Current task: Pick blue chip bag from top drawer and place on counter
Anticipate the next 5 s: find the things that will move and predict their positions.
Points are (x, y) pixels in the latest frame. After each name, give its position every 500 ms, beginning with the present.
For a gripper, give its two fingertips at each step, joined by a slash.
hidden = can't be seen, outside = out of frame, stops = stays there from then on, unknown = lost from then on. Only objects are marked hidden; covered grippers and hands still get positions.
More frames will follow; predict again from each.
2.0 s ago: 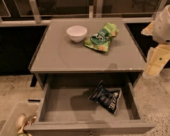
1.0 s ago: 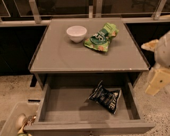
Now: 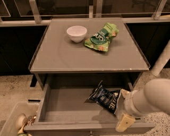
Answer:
robot gripper: (118, 130)/(121, 90) (117, 127)/(122, 89) (117, 125)/(123, 88) (114, 112)/(122, 81) (109, 105)/(117, 77) (106, 107)/(114, 80) (103, 110)/(111, 83) (101, 112)/(110, 87) (101, 110)/(108, 88) (101, 106)/(107, 92) (101, 104)/(107, 94)

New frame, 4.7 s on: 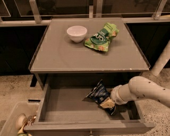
blue chip bag: (104, 97) (104, 97) (104, 94) (104, 90) (103, 84) (109, 70) (109, 56) (106, 46) (102, 43) (100, 42) (100, 42)
green chip bag: (102, 38) (102, 38) (102, 38) (102, 38) (102, 38) (102, 38) (102, 38) (102, 37) (102, 35) (103, 33) (103, 33)
robot gripper: (101, 105)/(107, 93) (101, 104)/(106, 94) (102, 102)/(107, 92) (103, 98)/(108, 86) (104, 92)/(109, 77) (109, 80)/(115, 63) (109, 64)/(115, 49) (105, 54)/(112, 40) (102, 51)/(108, 38) (100, 50)/(106, 37) (100, 50)/(106, 37)

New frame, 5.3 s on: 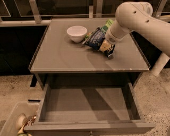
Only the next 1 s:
robot gripper: (100, 50)/(106, 37) (99, 54)/(107, 33) (99, 58)/(109, 30)

